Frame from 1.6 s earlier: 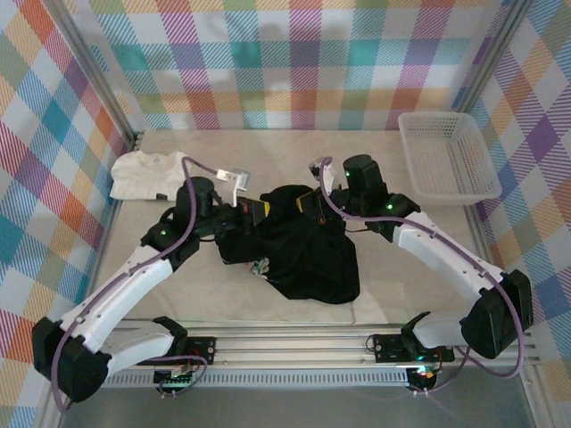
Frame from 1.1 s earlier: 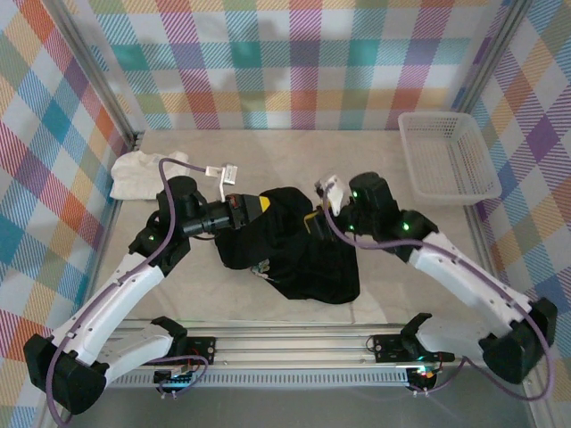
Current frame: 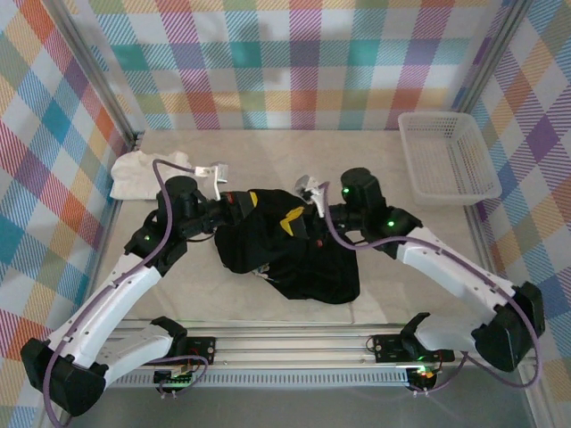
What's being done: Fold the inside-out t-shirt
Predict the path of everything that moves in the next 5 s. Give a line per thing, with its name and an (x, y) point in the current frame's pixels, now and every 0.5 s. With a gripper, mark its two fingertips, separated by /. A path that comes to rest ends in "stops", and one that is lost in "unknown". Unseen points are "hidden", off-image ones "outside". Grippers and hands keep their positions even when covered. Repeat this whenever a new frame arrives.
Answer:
robot's left gripper: (255, 196)/(255, 196) (239, 203)/(251, 203) (269, 223)/(277, 228) (262, 208)/(277, 213) (280, 209)/(280, 209) (278, 208)/(278, 208) (277, 205)/(277, 205) (256, 197)/(258, 197) (248, 210)/(262, 214) (275, 212)/(284, 213) (273, 199)/(273, 199)
robot's right gripper: (283, 223)/(283, 223) (284, 202)/(284, 202) (287, 194)/(287, 194) (289, 197)/(289, 197) (311, 186)/(312, 186) (316, 221)/(325, 212) (299, 243)/(307, 227) (299, 221)/(299, 221) (295, 220)/(295, 220) (296, 221)/(296, 221) (306, 217)/(306, 216)

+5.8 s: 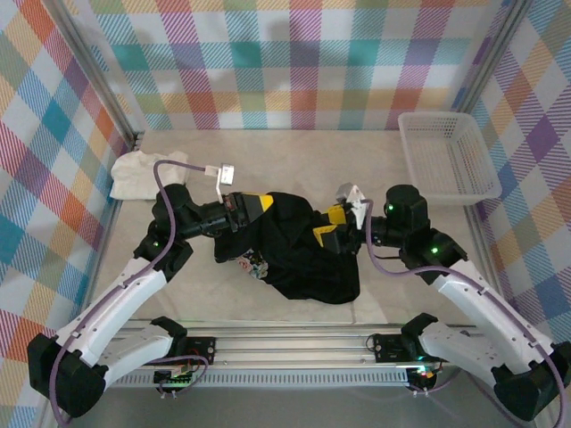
robot's left gripper: (271, 198)/(271, 198) (272, 199)/(272, 200) (256, 186)/(256, 186) (258, 188)/(258, 188) (257, 190)/(257, 190) (254, 201)/(254, 201) (247, 221)/(255, 222) (261, 218)/(273, 224) (268, 224)/(269, 224) (277, 230)/(283, 235) (249, 219)/(265, 229)
robot's right gripper: (314, 231)/(321, 217) (284, 234)/(289, 219) (308, 247)/(308, 247) (299, 251)/(303, 237) (279, 221)/(284, 208) (277, 204)/(277, 204) (270, 206)/(270, 206) (274, 205)/(274, 205) (281, 202)/(281, 202) (280, 205)/(280, 205) (287, 219)/(287, 219)

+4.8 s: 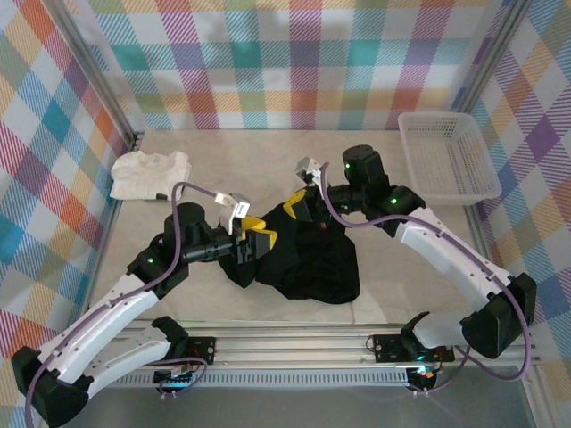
black t-shirt with floral print: (297, 252) (294, 255) (290, 258) (289, 259) (290, 216) (292, 188) (297, 215) (298, 216) (301, 214) stops
robot's left gripper: (265, 225)/(276, 235) (227, 216)/(249, 219) (212, 218)/(235, 213) (225, 226)/(241, 220) (241, 201)/(241, 201) (231, 186)/(240, 185) (244, 223)/(264, 221) (269, 227)/(278, 228) (267, 214)/(267, 214) (267, 195)/(267, 195) (268, 199)/(268, 199)
robot's right gripper: (285, 208)/(285, 208) (302, 250)/(302, 249) (304, 211)/(320, 205) (293, 222)/(309, 216) (306, 195)/(306, 195) (336, 205)/(345, 201) (303, 215)/(319, 207) (290, 216)/(304, 213) (294, 212)/(294, 212) (312, 208)/(319, 205) (284, 232)/(301, 219)

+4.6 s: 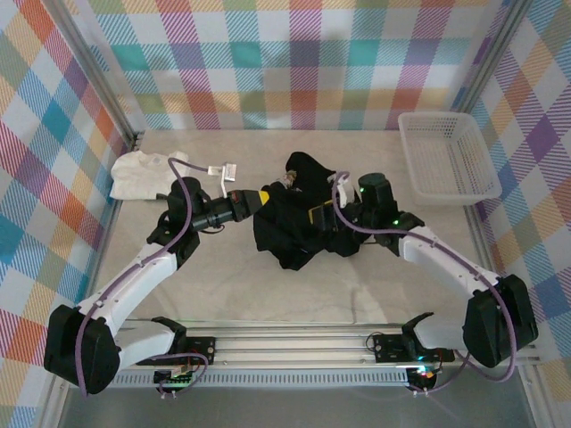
black t-shirt with floral print: (305, 213) (305, 217) (304, 221) (303, 224) (304, 224) (306, 227) (308, 230) stops
robot's left gripper: (267, 195)/(267, 195) (268, 199)/(268, 199) (251, 200)/(251, 200) (237, 205)/(250, 205) (250, 220)/(271, 224) (285, 222)/(285, 222) (285, 220)/(285, 221) (285, 221)/(285, 221) (284, 220)/(284, 221) (275, 210)/(275, 210) (256, 210)/(261, 211)
robot's right gripper: (309, 213)/(319, 208) (283, 230)/(301, 218) (291, 209)/(292, 208) (290, 212)/(290, 211) (292, 208)/(292, 208) (309, 204)/(311, 202) (329, 212)/(341, 209) (305, 232)/(314, 227) (299, 232)/(306, 228) (313, 203)/(313, 203) (319, 213)/(319, 213)

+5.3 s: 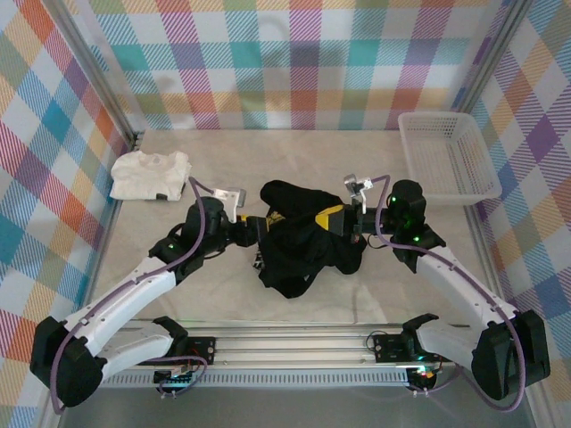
robot's left gripper: (249, 218)/(266, 221) (280, 226)/(293, 231) (294, 231)/(299, 232) (281, 209)/(281, 209) (279, 210)/(279, 210) (281, 210)/(281, 210) (274, 206)/(274, 206) (273, 205)/(273, 205) (272, 214)/(272, 214) (262, 236)/(262, 236) (261, 235)/(262, 235)
robot's right gripper: (317, 218)/(317, 218) (317, 218)/(317, 218) (318, 220)/(318, 220) (326, 215)/(326, 215) (330, 206)/(332, 205) (304, 232)/(312, 222) (310, 231)/(310, 231) (310, 241)/(318, 231) (289, 245)/(291, 241) (293, 248)/(297, 239) (282, 244)/(290, 233)

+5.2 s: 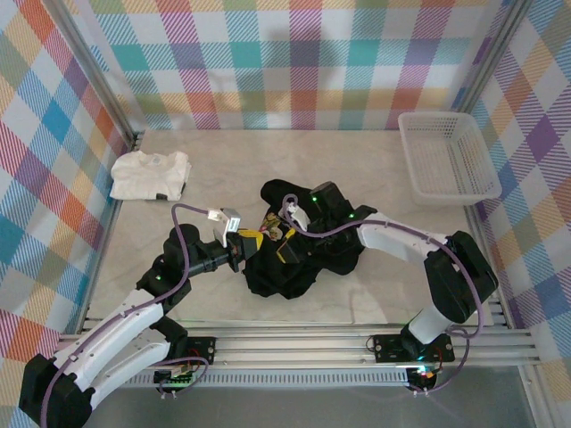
robot's left gripper: (261, 235)/(261, 235) (260, 234)/(260, 234) (262, 230)/(272, 237) (273, 220)/(291, 229) (291, 227)/(291, 227) (290, 233)/(290, 234) (288, 231)/(288, 231) (285, 227)/(285, 227) (255, 214)/(270, 222) (271, 220)/(281, 228) (269, 222)/(270, 222)
robot's right gripper: (278, 254)/(284, 243) (293, 219)/(293, 219) (297, 201)/(297, 201) (296, 202)/(296, 202) (307, 206)/(307, 206) (316, 217)/(325, 210) (301, 249)/(304, 241) (299, 244)/(299, 244) (291, 214)/(291, 214) (277, 210)/(277, 210) (299, 215)/(306, 202)

